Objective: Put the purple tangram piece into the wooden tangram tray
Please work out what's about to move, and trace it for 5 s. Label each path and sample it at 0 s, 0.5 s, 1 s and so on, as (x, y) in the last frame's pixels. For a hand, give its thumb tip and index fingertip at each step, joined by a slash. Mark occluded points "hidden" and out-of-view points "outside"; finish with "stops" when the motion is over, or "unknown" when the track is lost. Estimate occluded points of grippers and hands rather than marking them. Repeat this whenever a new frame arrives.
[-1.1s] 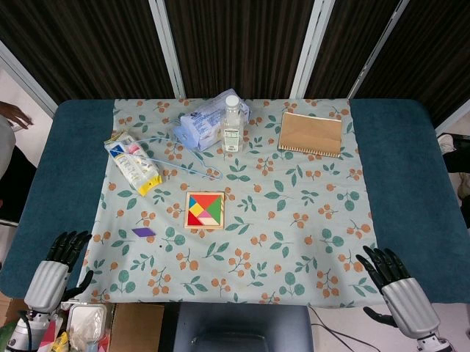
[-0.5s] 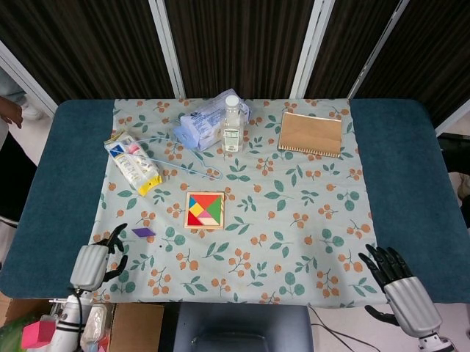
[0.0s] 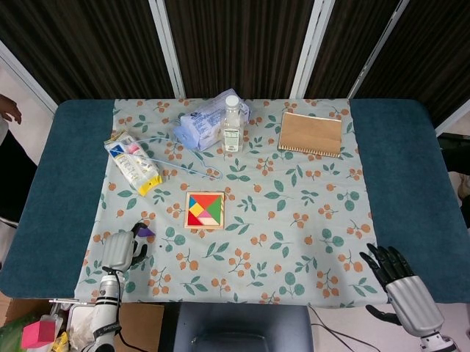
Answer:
purple parallelogram tangram piece: (143, 232) (143, 232) (143, 232) (147, 231) (165, 222) (199, 216) (208, 219) stops
left robot hand: (145, 245)/(146, 227) (142, 238)/(142, 224) (144, 238)/(145, 226) (147, 236)/(147, 226) (165, 228)/(165, 218) (199, 222)/(200, 211) (209, 224)/(209, 213) (208, 225)/(209, 214) (207, 225)/(207, 212) (203, 226)/(204, 213) (203, 228)/(203, 216)
right robot hand: (366, 307)/(361, 253) (369, 307)/(363, 253) (369, 307)/(363, 253) (369, 307)/(363, 253) (369, 307)/(364, 253) (373, 308)/(369, 254) stops

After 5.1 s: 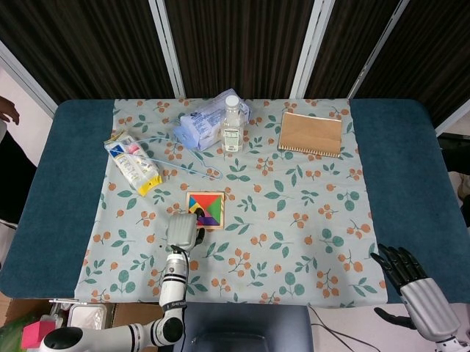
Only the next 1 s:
left robot hand: (203, 229)/(203, 216) (208, 230)/(211, 208) (136, 253)/(132, 219)

